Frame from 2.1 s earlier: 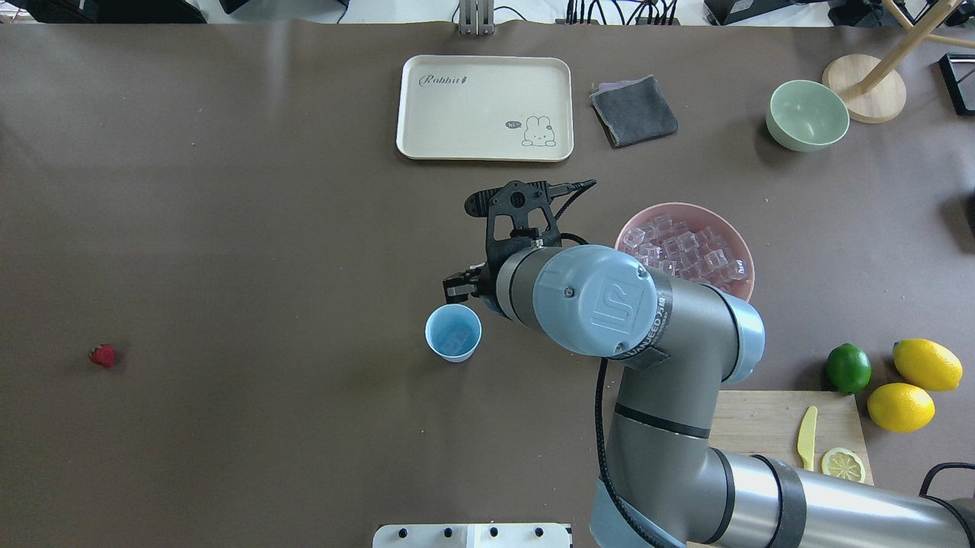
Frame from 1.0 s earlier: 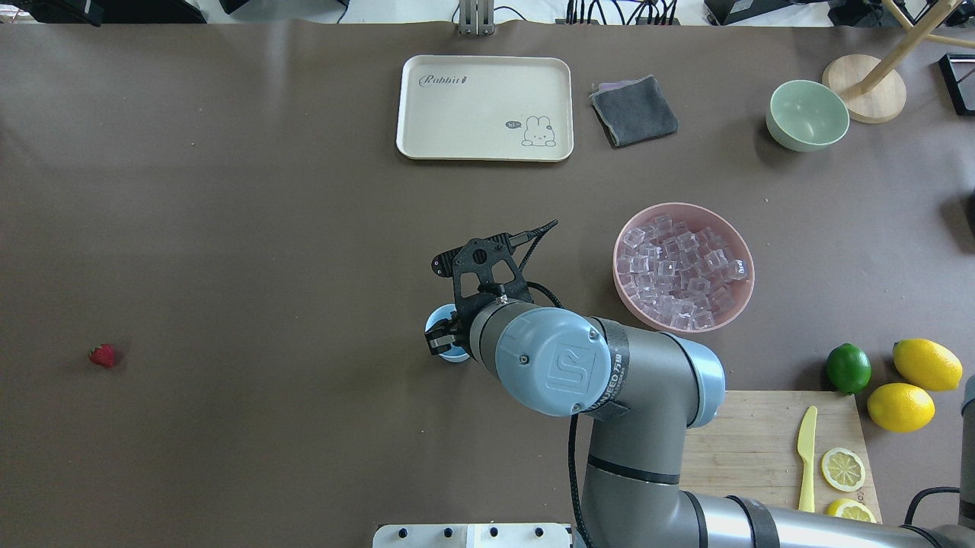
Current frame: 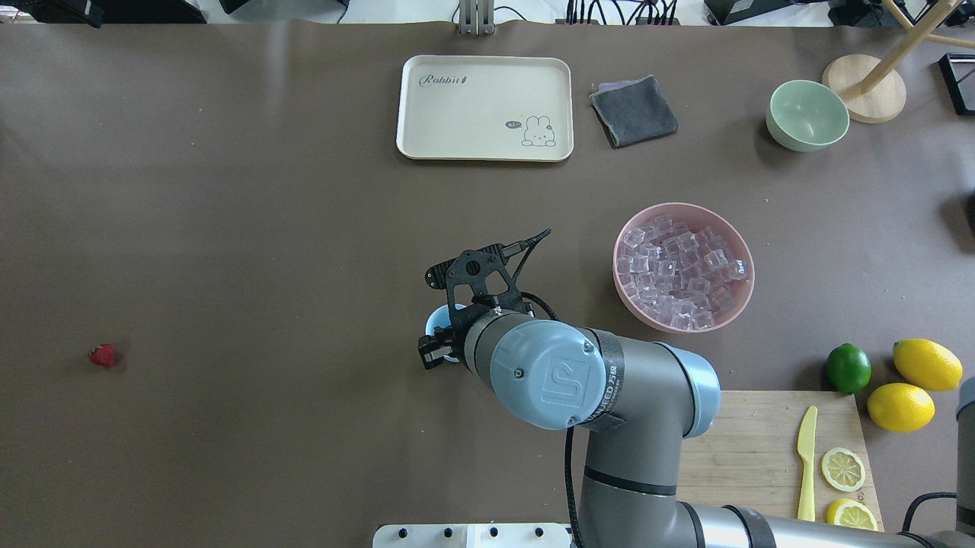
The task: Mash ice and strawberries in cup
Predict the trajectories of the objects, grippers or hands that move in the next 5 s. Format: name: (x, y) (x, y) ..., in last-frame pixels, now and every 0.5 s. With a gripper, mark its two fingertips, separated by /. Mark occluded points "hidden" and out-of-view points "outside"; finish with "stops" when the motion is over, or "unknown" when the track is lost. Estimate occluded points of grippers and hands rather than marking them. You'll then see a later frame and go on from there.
robot's left gripper: (34, 5)/(97, 19) (35, 5)/(98, 19) (34, 4)/(98, 18) outside/(90, 10) (40, 11)/(104, 23) (72, 45)/(134, 57) (84, 112)/(143, 124) (103, 160)/(159, 172) (106, 198)/(160, 212) (103, 224)/(157, 238) (97, 279)/(148, 294)
robot's right gripper: (442, 331)/(478, 316) (427, 315)/(487, 289) (475, 239)/(534, 218) (599, 153)/(657, 142) (745, 113)/(803, 107) (844, 96)/(906, 92) (872, 103)/(936, 97) (879, 102)/(944, 96) (880, 102)/(946, 95) (868, 108)/(933, 99) (852, 114)/(917, 104)

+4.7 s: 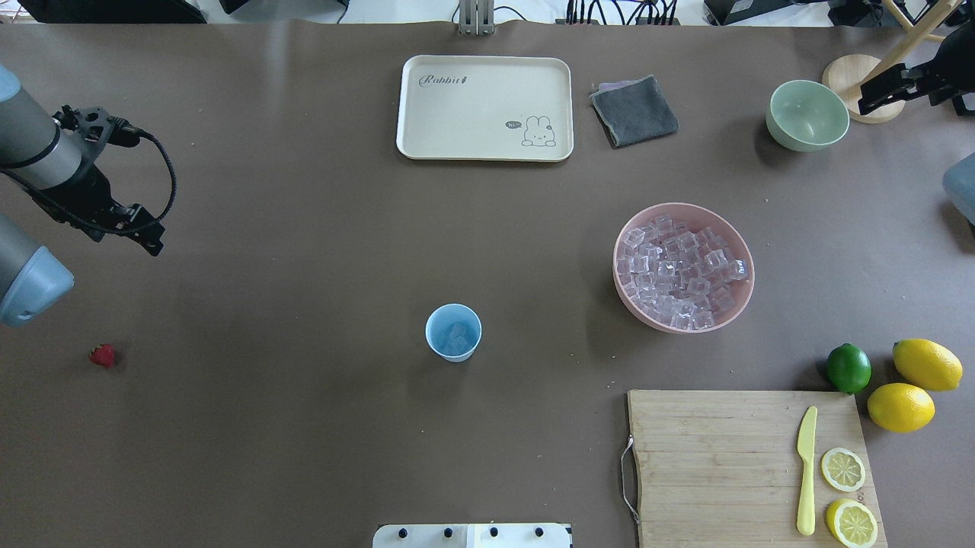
red strawberry: (104, 356) (104, 356) (104, 356) (104, 356) (104, 356) (104, 356) (104, 356) (104, 356) (108, 349) (134, 300) (198, 235)
robot's left gripper: (103, 237)/(156, 251) (92, 298)/(143, 313) (85, 336)/(134, 354) (90, 344)/(131, 359) (85, 345)/(122, 364) (88, 343)/(123, 361) (85, 344)/(119, 361) (94, 349)/(113, 359) (102, 344)/(118, 353) (120, 292)/(136, 301) (190, 227)/(206, 237)
robot's right gripper: (863, 109)/(929, 99) (846, 117)/(911, 105) (837, 121)/(901, 107) (839, 122)/(904, 108) (838, 122)/(903, 108) (831, 126)/(895, 110) (827, 126)/(892, 110) (826, 125)/(890, 109) (826, 125)/(890, 109) (826, 125)/(890, 109) (825, 134)/(889, 119)

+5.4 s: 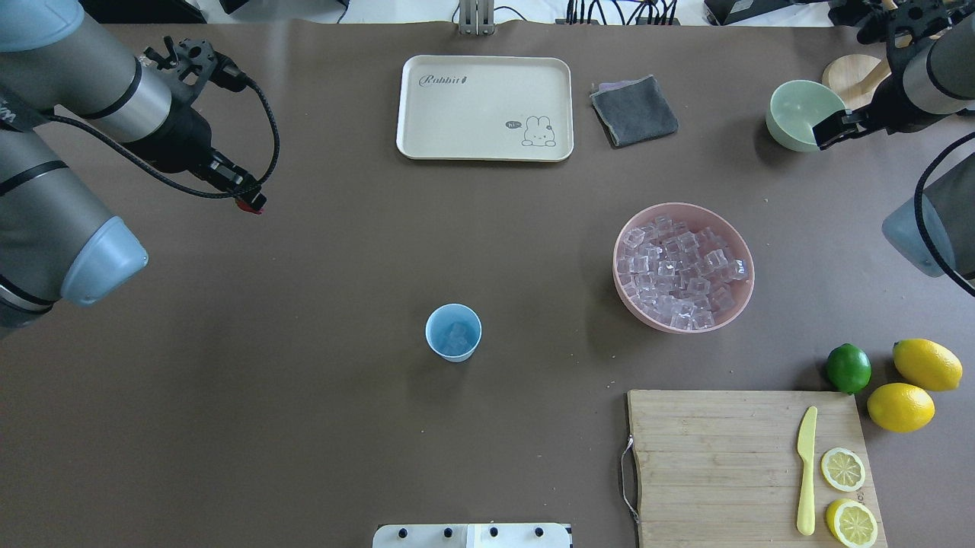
red strawberry: (250, 202) (311, 198) (380, 219) (427, 240) (438, 264) (443, 285) (448, 296) (456, 310) (464, 322) (472, 331) (475, 338)
robot's left gripper: (241, 195)/(257, 205) (304, 188)/(320, 197) (373, 211)/(390, 219) (420, 231)/(436, 240) (433, 254)/(448, 264) (435, 279)/(450, 290) (439, 285)/(453, 296) (446, 297)/(460, 309) (454, 311)/(468, 323) (464, 323)/(478, 335) (468, 331)/(482, 344)
robot's right gripper: (823, 143)/(886, 128) (823, 150)/(886, 135) (840, 139)/(903, 128) (853, 130)/(916, 121) stops

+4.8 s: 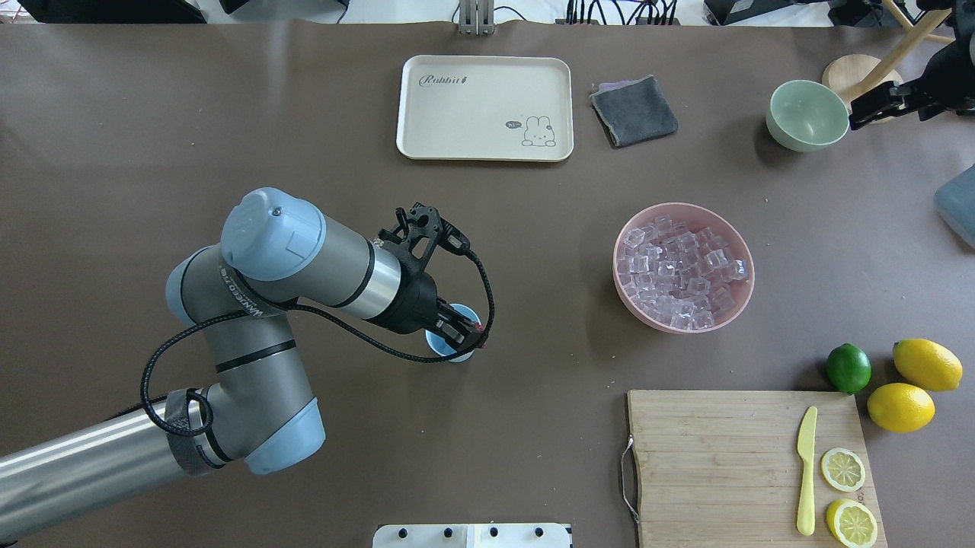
red strawberry: (475, 336) (474, 339) (465, 324) stops
robot's left gripper: (466, 327)/(481, 339) (468, 333)/(482, 346) (457, 319)/(471, 332) (449, 308)/(463, 320) (439, 300)/(466, 323) (419, 262)/(458, 293) (354, 188)/(396, 210) (251, 137)/(296, 149) (134, 104)/(183, 106) (14, 87)/(67, 78) outside
robot's right gripper: (854, 123)/(918, 114) (855, 124)/(919, 115) (856, 126)/(920, 117) (856, 125)/(920, 116) (856, 125)/(919, 116) (857, 127)/(921, 118) (855, 125)/(920, 118) (850, 126)/(914, 119) (820, 125)/(882, 115) (781, 130)/(840, 117) (769, 131)/(828, 116)

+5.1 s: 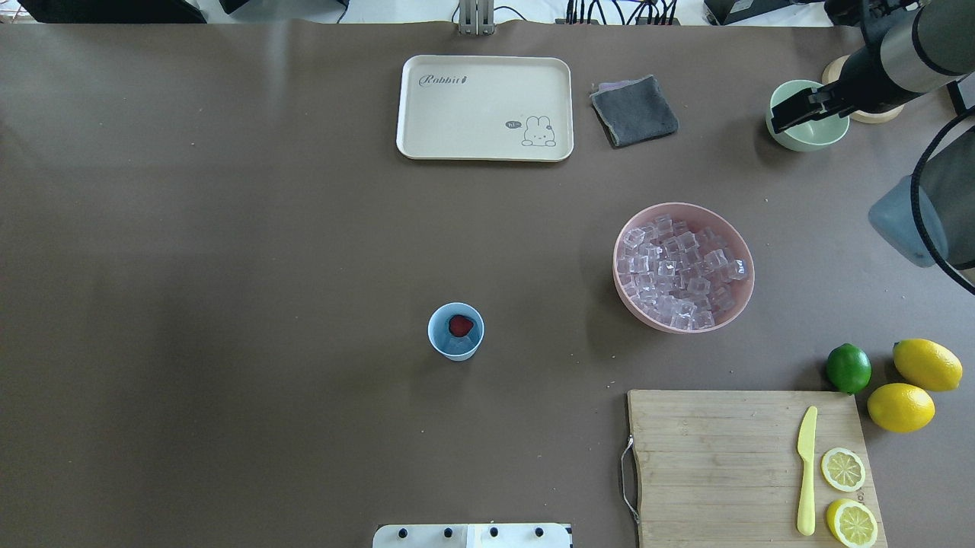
robot's right gripper: (775, 127)/(834, 112) (825, 90)/(888, 80) (881, 73)/(945, 69) (920, 73)/outside (935, 80)/outside (940, 78)/outside (945, 76)/outside (948, 81)/outside stops

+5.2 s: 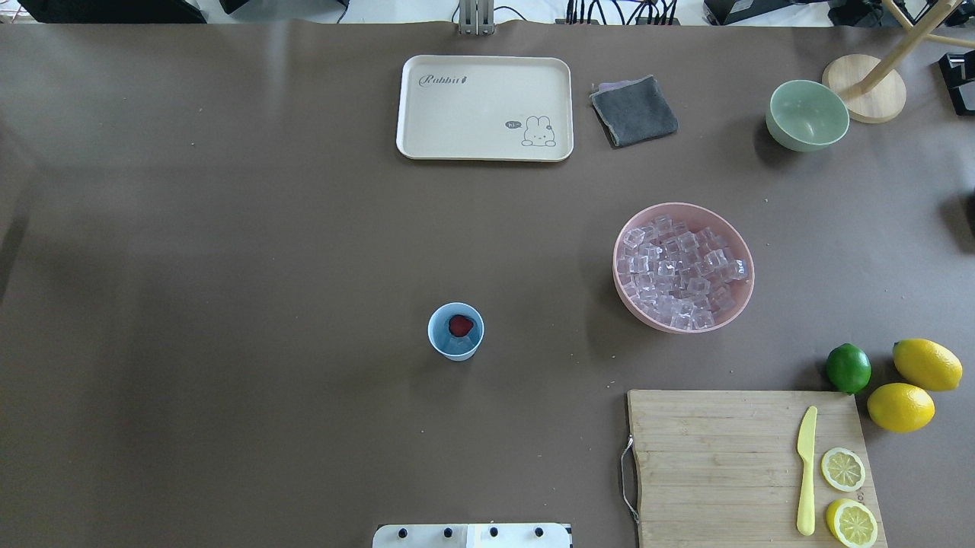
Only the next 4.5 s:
steel muddler with black tip: hidden hidden (66, 65) (162, 66) (282, 100) (372, 151) (393, 179) (415, 208) (443, 236) (454, 233)
robot's left gripper: outside outside/(0, 118) (41, 26)/(58, 30) (172, 14)/(187, 19) (279, 38)/(293, 43) (383, 98)/(395, 104) (427, 139)/(437, 147) (421, 154)/(427, 167) (439, 185)/(443, 200) (449, 188)/(453, 206)
robot's right gripper: (953, 79)/outside (952, 81)/outside (954, 88)/outside (952, 95)/outside (952, 104)/outside (950, 102)/outside (949, 97)/outside (950, 91)/outside (953, 85)/outside (956, 83)/outside

